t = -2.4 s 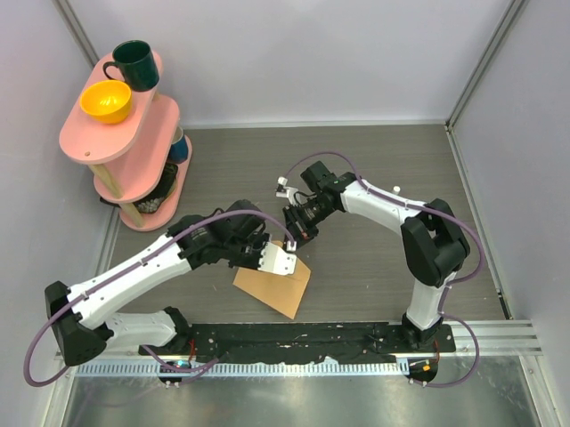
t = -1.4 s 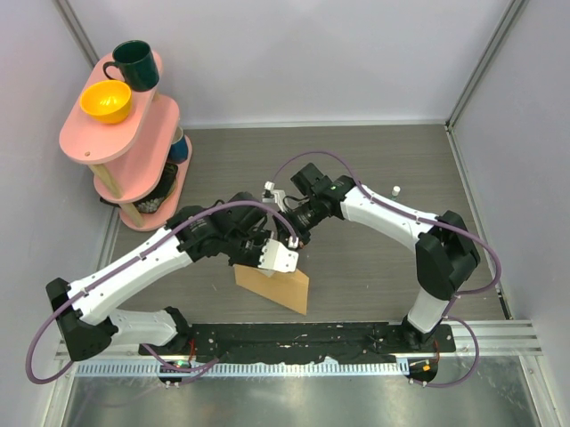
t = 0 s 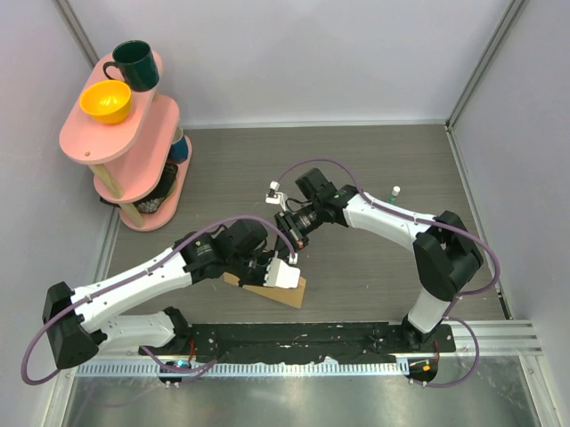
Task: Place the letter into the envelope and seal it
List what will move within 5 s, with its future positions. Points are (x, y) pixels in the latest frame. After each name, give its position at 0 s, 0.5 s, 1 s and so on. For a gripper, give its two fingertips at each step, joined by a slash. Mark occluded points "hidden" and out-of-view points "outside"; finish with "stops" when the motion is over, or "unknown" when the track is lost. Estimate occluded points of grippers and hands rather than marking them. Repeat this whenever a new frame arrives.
orange-brown envelope: (267, 283) (269, 279) (272, 277) (279, 272) (290, 260) (297, 253) stops
white folded letter: hidden (271, 284) (274, 281) (280, 276) (290, 265) (297, 257) stops
robot's left gripper: (271, 277)/(271, 278) (269, 282)/(269, 282) (269, 282)/(269, 282) (267, 270)/(264, 291) (253, 244)/(259, 276) (244, 233)/(261, 254) (244, 231)/(261, 248) (237, 217)/(256, 232) (240, 206)/(259, 221) (241, 202)/(260, 217) (242, 202)/(260, 216)
robot's right gripper: (273, 263)/(273, 263) (274, 265)/(274, 265) (274, 266)/(274, 266) (277, 264)/(277, 264) (296, 233)/(296, 233) (307, 234)/(314, 216) (304, 218)/(316, 199) (349, 177)/(370, 162) (391, 184)/(415, 176) (386, 192)/(404, 187) (386, 192)/(401, 188)

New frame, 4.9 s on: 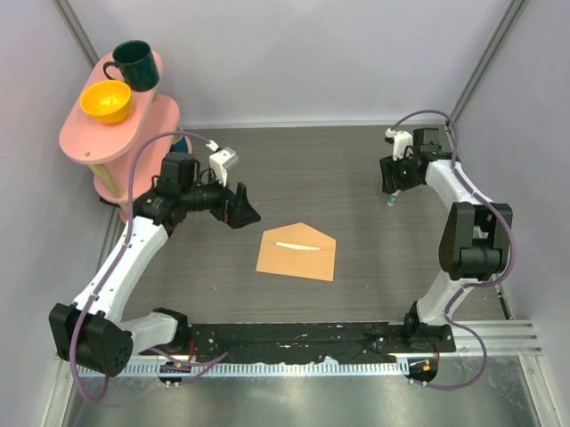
green and white glue stick: (393, 197) (393, 197) (349, 196) (301, 209) (287, 217) (283, 226) (277, 227) (275, 225) (274, 225) (266, 230) (268, 246)
small white glue cap: (396, 189) hidden hidden hidden hidden hidden (376, 197) hidden (378, 198) (378, 198) hidden
robot's left gripper: (242, 202)/(260, 216) (242, 202)/(260, 216) (247, 205)/(264, 220) (274, 219)/(285, 239) (280, 225)/(285, 235) (275, 242)/(277, 244) (271, 238)/(273, 240) (270, 236)/(271, 239) (269, 236)/(271, 239) (259, 236)/(260, 240) (260, 237)/(259, 242)
robot's right gripper: (385, 191)/(400, 186) (391, 193)/(398, 190) (364, 189)/(368, 187) (300, 201)/(303, 198) (291, 211)/(293, 208) (327, 172)/(330, 171) (368, 186)/(373, 184) (373, 201)/(379, 200) (368, 201)/(383, 196) (354, 170)/(376, 161) (285, 228)/(294, 226)

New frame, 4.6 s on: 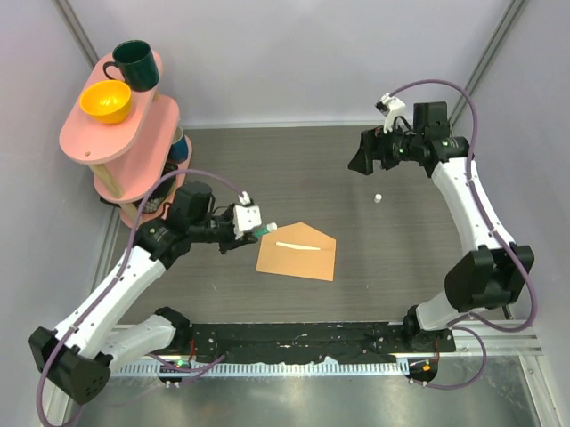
green and white glue stick: (265, 230) (269, 248) (272, 243) (272, 243) (293, 236) (295, 233) (294, 230) (293, 234) (290, 248) (283, 260) (288, 242)
robot's left gripper: (257, 234)/(258, 239) (261, 239)/(260, 243) (263, 234)/(262, 238) (260, 220)/(258, 251) (251, 223)/(262, 236) (269, 231)/(275, 226) (281, 230)/(284, 226) (284, 233)/(285, 232) (280, 245)/(280, 249) (274, 251)/(270, 262) (256, 215)/(253, 245)
robot's right gripper: (349, 168)/(369, 158) (282, 229)/(291, 227) (268, 245)/(273, 244) (272, 248)/(273, 247) (298, 244)/(299, 240) (304, 236)/(304, 229) (299, 237)/(299, 230) (298, 239)/(298, 232) (294, 255)/(293, 249) (288, 269)/(287, 266) (292, 251)/(291, 247)

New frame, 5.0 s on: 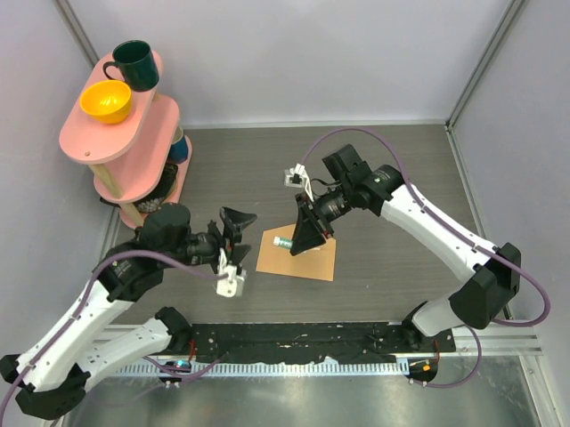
green and white glue stick: (287, 244) (296, 228) (299, 222) (296, 228) (295, 232) (294, 235) (288, 251) (287, 262) (298, 246) (295, 233) (294, 238)
robot's left gripper: (258, 219)/(252, 247) (253, 207)/(268, 220) (283, 229)/(290, 224) (287, 229)/(289, 225) (286, 231)/(288, 228) (286, 231)/(287, 230) (273, 256)/(271, 264) (275, 247)/(270, 254) (253, 205)/(261, 227) (278, 233)/(282, 230) (286, 236)/(287, 235)
robot's right gripper: (291, 252)/(290, 248) (301, 236)/(301, 230) (303, 229)/(303, 221) (299, 236)/(299, 228) (300, 235)/(300, 227) (300, 240)/(299, 232) (287, 266)/(285, 260) (291, 273)/(290, 267) (304, 252)/(304, 245) (300, 238)/(300, 231) (298, 243)/(298, 235)

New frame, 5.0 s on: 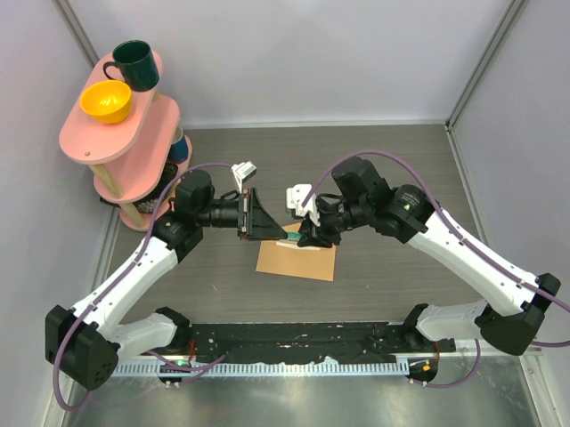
green and white glue stick: (295, 237) (287, 251) (286, 253) (293, 234) (295, 231) (295, 235) (294, 240) (285, 253) (281, 261) (289, 250) (293, 236)
robot's left gripper: (286, 236)/(287, 234) (281, 254)/(280, 258) (282, 252)/(282, 253) (252, 212)/(262, 248) (277, 222)/(282, 227) (279, 228)/(283, 231) (286, 235)/(287, 237) (281, 242)/(282, 244) (271, 258)/(270, 263) (263, 234)/(263, 246) (263, 219)/(271, 240)
robot's right gripper: (298, 243)/(298, 235) (293, 261)/(292, 255) (293, 262)/(293, 257) (296, 241)/(295, 235) (303, 237)/(303, 229) (300, 243)/(300, 235) (299, 246)/(298, 238) (295, 251)/(294, 244) (282, 269)/(282, 263) (289, 268)/(290, 263) (297, 240)/(298, 233)

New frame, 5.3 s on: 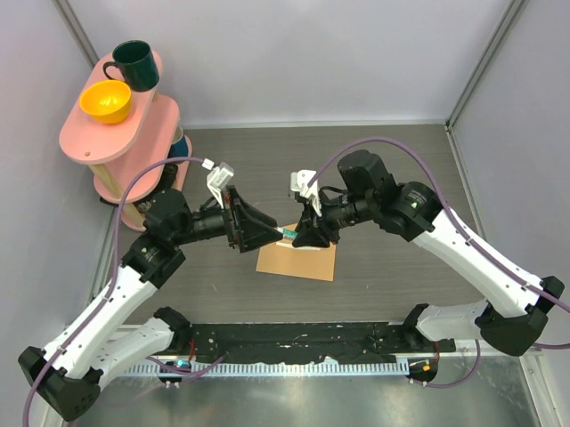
green and white glue stick: (290, 234) (289, 233) (288, 230) (289, 232) (290, 232) (289, 230) (273, 224) (282, 252) hidden hidden hidden
robot's left gripper: (276, 222)/(282, 233) (285, 228)/(288, 232) (290, 227)/(291, 227) (287, 228)/(289, 229) (287, 228)/(290, 229) (290, 228)/(291, 228) (268, 222)/(271, 223) (281, 250)/(283, 256) (290, 245)/(291, 251) (292, 248)/(292, 254) (292, 250)/(293, 256)
robot's right gripper: (294, 242)/(294, 235) (287, 238)/(287, 230) (289, 235)/(290, 227) (291, 238)/(293, 228) (292, 237)/(292, 230) (290, 236)/(291, 228) (313, 215)/(323, 196) (327, 246)/(327, 246) (323, 251)/(323, 251) (324, 255)/(324, 255) (323, 256)/(323, 256)

